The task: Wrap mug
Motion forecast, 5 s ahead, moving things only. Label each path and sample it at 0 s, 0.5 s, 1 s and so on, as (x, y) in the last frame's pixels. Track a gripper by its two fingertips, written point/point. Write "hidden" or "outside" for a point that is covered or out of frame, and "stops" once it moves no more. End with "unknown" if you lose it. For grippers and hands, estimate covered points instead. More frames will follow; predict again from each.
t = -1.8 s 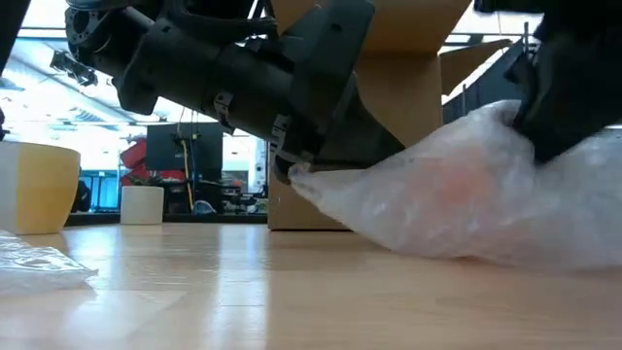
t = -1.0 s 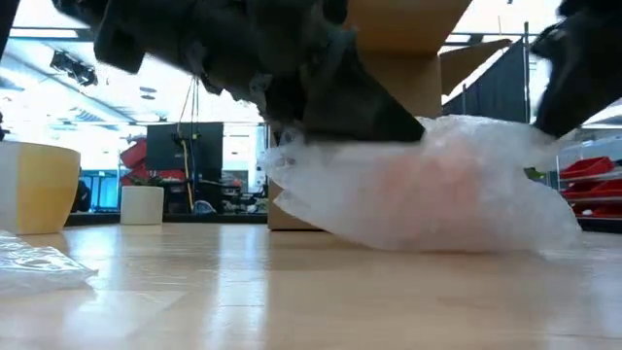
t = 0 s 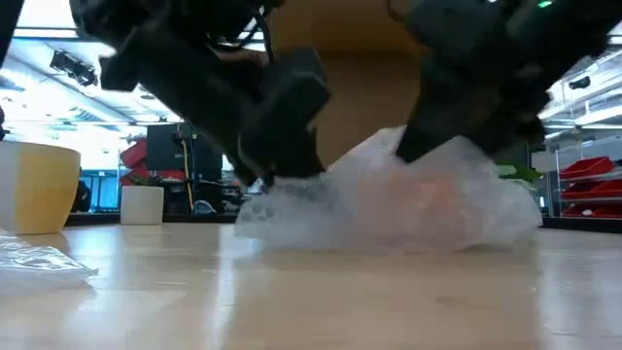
bubble-wrapped orange mug: (402, 196) (397, 188) (394, 183) hidden hidden hidden hidden hidden hidden hidden hidden
open cardboard box: (356, 126) (356, 126) (356, 126) (356, 126) (356, 126) (347, 129) (336, 130) (340, 126) stops
left gripper: (321, 199)/(303, 201) (288, 181)/(277, 179) (246, 158)/(239, 154) (209, 160)/(236, 146) (225, 225)/(309, 195) (268, 263)/(340, 235) (291, 260)/(354, 230) (297, 260)/(356, 231) stops
right gripper: (401, 161)/(462, 165) (401, 160)/(459, 159) (400, 158)/(457, 156) outside outside outside (350, 97)/(369, 97) outside outside outside outside

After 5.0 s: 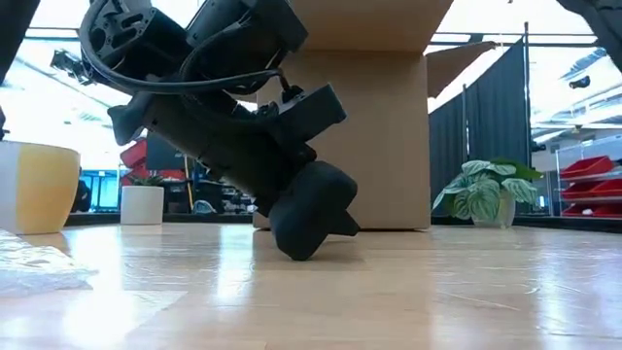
clear bubble wrap sheet: (35, 266) (35, 266) (35, 266) (36, 266) (36, 266) (38, 269) (39, 271) (39, 271) (39, 272) (40, 274) (74, 259)
left gripper: (299, 260)/(359, 230) (278, 117)/(270, 109) outside outside outside outside outside outside outside outside outside

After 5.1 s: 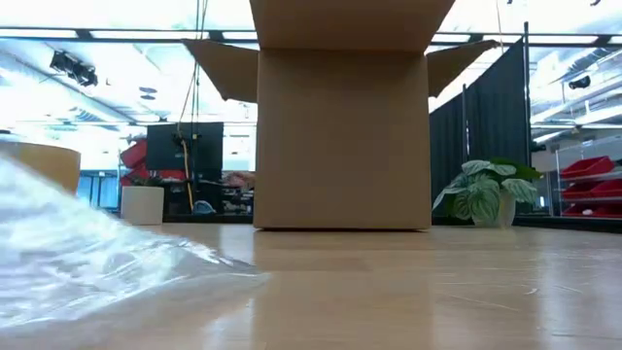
clear bubble wrap sheet: (83, 255) (92, 248) (168, 199) (219, 204) (282, 248) (306, 272) (347, 211) (308, 199) (296, 242) (345, 228) (321, 282)
left gripper: outside outside outside (93, 111)/(201, 86) (160, 96)/(249, 47) (5, 151)/(27, 139) outside outside outside outside outside
right gripper: outside outside outside (299, 17)/(291, 12) (382, 198)/(368, 179) (447, 228)/(418, 208) (500, 172)/(479, 152) (491, 133)/(467, 122) (365, 159)/(345, 151) (578, 214)/(559, 199) (620, 156)/(620, 141)

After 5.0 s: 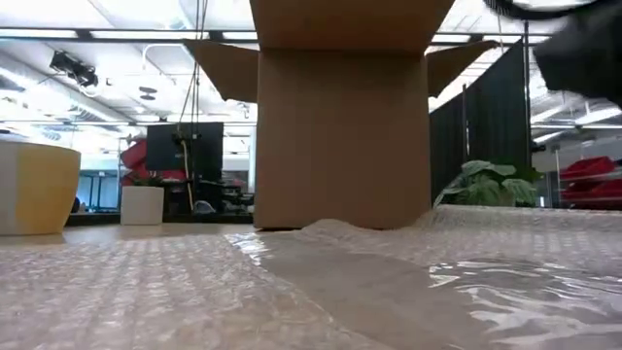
clear bubble wrap sheet: (321, 282) (321, 282) (335, 274) (321, 285) (321, 285) (321, 285) (320, 285) (316, 286) (306, 288) (326, 160) (316, 131)
left gripper: outside outside outside outside outside outside (42, 115)/(55, 115) (89, 76)/(109, 80) (39, 220)/(115, 222) (136, 19)/(148, 20) outside
right gripper: (620, 156)/(620, 141) (468, 225)/(448, 210) (573, 219)/(554, 206) (620, 222)/(618, 211) (517, 191)/(494, 185) (444, 149)/(429, 144) (455, 140)/(443, 135) (603, 298)/(575, 288) (515, 297)/(481, 277) (398, 112)/(374, 102) (408, 63)/(387, 53)

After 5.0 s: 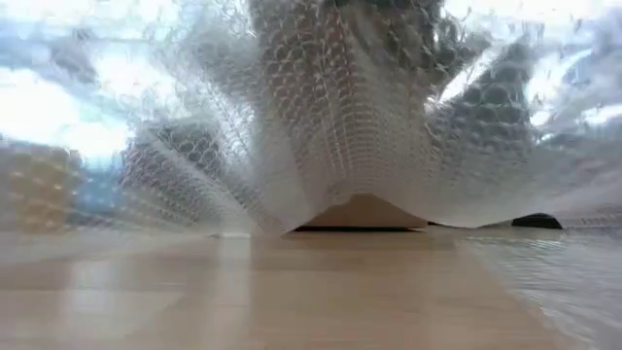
clear bubble wrap sheet: (316, 131) (316, 282) (316, 283) (316, 283) (316, 283) (319, 281) (332, 271) (337, 267) (327, 270) (312, 272) (309, 276)
left gripper: outside outside (35, 60)/(84, 74) (36, 77)/(69, 81) (38, 106)/(54, 104) (53, 127)/(67, 128) (116, 109)/(162, 120) (165, 147)/(212, 157) (181, 245)/(193, 241) (149, 250)/(166, 244) (75, 174)/(101, 171)
right gripper: (408, 63)/(387, 53) (374, 56)/(357, 51) (498, 113)/(484, 108) (569, 112)/(556, 107) outside outside outside (460, 185)/(448, 181) (443, 210)/(435, 204) (571, 216)/(569, 208) (620, 216)/(620, 206)

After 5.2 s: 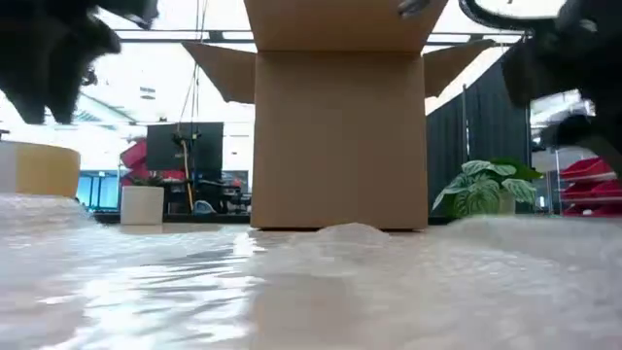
yellow and white mug: (28, 187) (28, 187) (28, 187) (28, 187) (42, 173) (108, 105) (175, 37) (319, 8) (370, 88) (530, 131) (488, 157)
left gripper: (34, 122)/(64, 122) (27, 105)/(37, 103) (5, 157)/(9, 156) (29, 167)/(12, 162) (50, 167)/(42, 159) (98, 95)/(99, 83) (146, 24)/(155, 8) (296, 0)/(309, 0) (398, 84)/(389, 58) (591, 119)/(564, 102) (539, 171)/(515, 141)
right gripper: (620, 214)/(620, 204) (620, 248)/(620, 238) (620, 222)/(616, 213) (594, 122)/(576, 119) (515, 43)/(501, 39) (532, 98)/(519, 93) (549, 153)/(536, 148) (553, 128)/(541, 123) (579, 116)/(569, 111) outside outside

